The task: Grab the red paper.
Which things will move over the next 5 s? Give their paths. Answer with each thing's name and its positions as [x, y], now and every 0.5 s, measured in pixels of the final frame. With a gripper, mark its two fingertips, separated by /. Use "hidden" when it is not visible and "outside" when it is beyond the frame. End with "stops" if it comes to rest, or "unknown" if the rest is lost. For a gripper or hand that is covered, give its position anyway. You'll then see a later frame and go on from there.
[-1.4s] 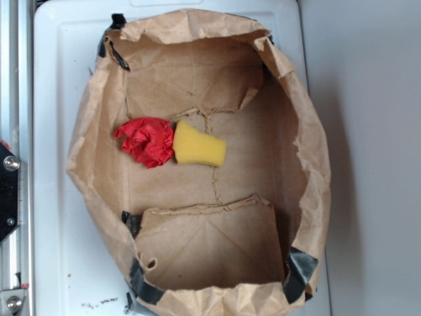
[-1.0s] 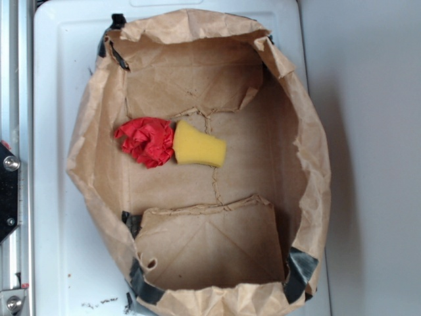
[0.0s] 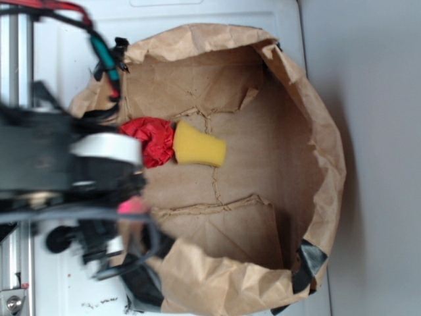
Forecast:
black robot gripper: [125, 207]/[125, 148] [104, 211]/[100, 140] [125, 204]/[118, 128] [172, 189]/[169, 118] [195, 181]/[197, 113] [211, 173]/[218, 108] [199, 165]/[208, 105] [197, 163]/[206, 104] [199, 163]/[208, 104] [189, 148]/[205, 92] [184, 140]/[204, 86]

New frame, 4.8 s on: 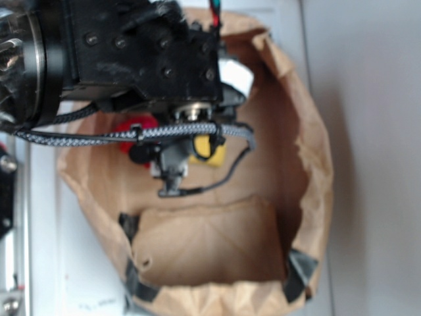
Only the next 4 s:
crumpled red paper: [145, 142] [145, 142] [145, 142] [145, 142] [145, 142] [145, 142] [139, 145] [135, 150] [148, 153]
black robot gripper: [183, 140]/[203, 86] [183, 142]/[203, 89] [176, 151]/[195, 96] [163, 160]/[180, 103] [153, 165]/[168, 109] [143, 163]/[155, 117] [138, 160]/[147, 128] [134, 166]/[142, 132] [147, 169]/[155, 134]

